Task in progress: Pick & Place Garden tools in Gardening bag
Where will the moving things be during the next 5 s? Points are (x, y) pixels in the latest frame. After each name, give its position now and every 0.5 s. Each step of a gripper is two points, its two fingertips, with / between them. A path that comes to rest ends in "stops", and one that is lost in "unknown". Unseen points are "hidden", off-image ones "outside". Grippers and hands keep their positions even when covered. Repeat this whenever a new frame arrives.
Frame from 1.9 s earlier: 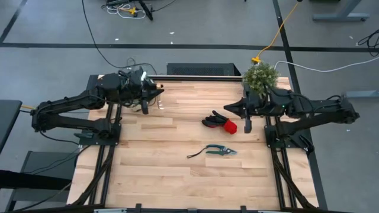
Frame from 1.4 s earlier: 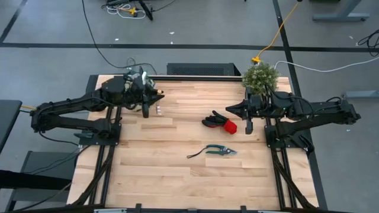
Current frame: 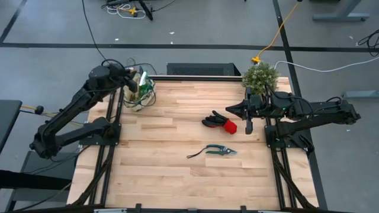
robot's left gripper: (134, 70)/(136, 72) (135, 72)/(137, 73) (132, 74)/(135, 75) (131, 75)/(134, 76) (129, 77)/(135, 78) (131, 68)/(138, 70) (145, 74)/(149, 77) (158, 84)/(160, 87) (162, 91)/(164, 94) stops
robot's right gripper: (226, 109)/(226, 109) (225, 110)/(225, 110) (225, 110)/(225, 110) (225, 108)/(225, 108) (225, 106)/(225, 106) (225, 106)/(225, 106) (225, 106)/(225, 106) (225, 108)/(225, 107) (220, 113)/(221, 108) (218, 129)/(219, 121) (218, 139)/(218, 130)

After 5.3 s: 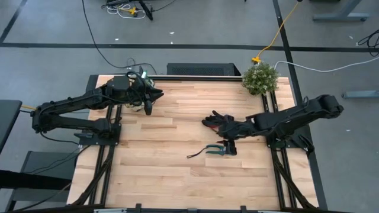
green pruning shears: (221, 150) (221, 150) (221, 150) (221, 150) (221, 150) (221, 150) (220, 149) (211, 147) (202, 138) (200, 124) (198, 109)
robot's right gripper: (217, 142)/(217, 134) (216, 145)/(216, 137) (216, 148)/(215, 141) (215, 149)/(215, 142) (215, 149)/(215, 143) (215, 149)/(215, 146) (214, 149)/(214, 147) (204, 146)/(204, 144) (195, 136)/(195, 134) (189, 119)/(190, 117) (194, 104)/(195, 101)

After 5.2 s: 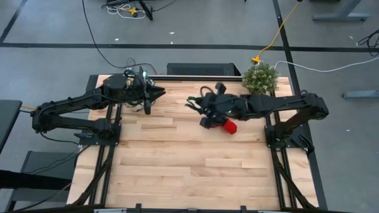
green pruning shears: (197, 104) (195, 98) (193, 92) (192, 87) stops
robot's left gripper: (165, 89)/(165, 92) (166, 87)/(166, 90) (166, 89)/(166, 93) (174, 89)/(173, 98) (180, 88)/(179, 98) (179, 83)/(179, 93) (180, 81)/(181, 91) (187, 82)/(188, 92) (187, 84)/(188, 91) stops
robot's right gripper: (196, 102)/(197, 99) (197, 81)/(198, 79) (194, 78)/(196, 76) (189, 80)/(191, 78) (188, 82)/(189, 80) stops

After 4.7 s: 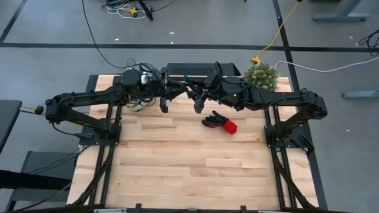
green pruning shears: (189, 88) (189, 88) (189, 89) (180, 84) (172, 86) (164, 88) (156, 91) (145, 89) (139, 88) (134, 87) (129, 87)
robot's left gripper: (188, 86)/(188, 89) (188, 86)/(188, 89) (187, 87)/(187, 89) (176, 79)/(177, 82) (172, 80)/(173, 82) (171, 89)/(172, 91) (156, 87)/(157, 89) (146, 86)/(147, 88) (136, 83)/(138, 85) (134, 81)/(136, 82) (132, 77)/(134, 79)
robot's right gripper: (188, 83)/(189, 81) (187, 84)/(190, 80) (186, 87)/(191, 78) (194, 83)/(199, 74) (195, 84)/(199, 76) (194, 88)/(197, 81) (202, 88)/(203, 86) (211, 103)/(211, 103) (217, 106)/(217, 106) stops

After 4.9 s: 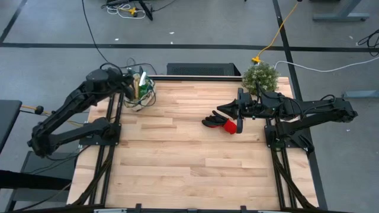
robot's left gripper: (132, 77)/(134, 79) (133, 79)/(135, 81) (135, 82)/(137, 83) (133, 83)/(136, 84) (131, 83)/(135, 85) (134, 81)/(140, 84) (146, 83)/(150, 87) (156, 86)/(158, 90) (158, 90)/(160, 94) (162, 94)/(164, 98) (168, 100)/(170, 105)
robot's right gripper: (217, 108)/(217, 108) (217, 108)/(217, 108) (217, 108)/(217, 108) (217, 108)/(217, 108) (217, 108)/(217, 108) (217, 108)/(217, 108) (217, 109)/(217, 108) (218, 112)/(220, 106) (212, 116)/(216, 106) (210, 118)/(214, 109) (212, 123)/(215, 113)

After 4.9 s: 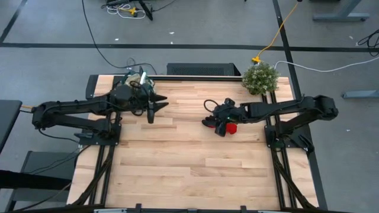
red and black glove: (220, 122) (220, 122) (220, 122) (220, 123) (220, 124) (217, 122) (211, 115) (205, 103) (203, 96) stops
robot's left gripper: (167, 98)/(168, 103) (174, 107)/(175, 112) (174, 104)/(176, 110) (174, 103)/(175, 109) (174, 104)/(175, 109) (174, 104)/(175, 109) (175, 102)/(176, 107) (175, 100)/(177, 106) (177, 101)/(177, 108) (176, 93)/(177, 104) (183, 90)/(184, 101)
robot's right gripper: (212, 122)/(215, 112) (214, 129)/(215, 119) (215, 128)/(215, 119) (212, 129)/(212, 120) (211, 126)/(212, 123) (211, 123)/(211, 123) (205, 114)/(205, 113) (204, 99)/(204, 98) (206, 90)/(206, 90) (207, 90)/(207, 89) (207, 93)/(207, 93)

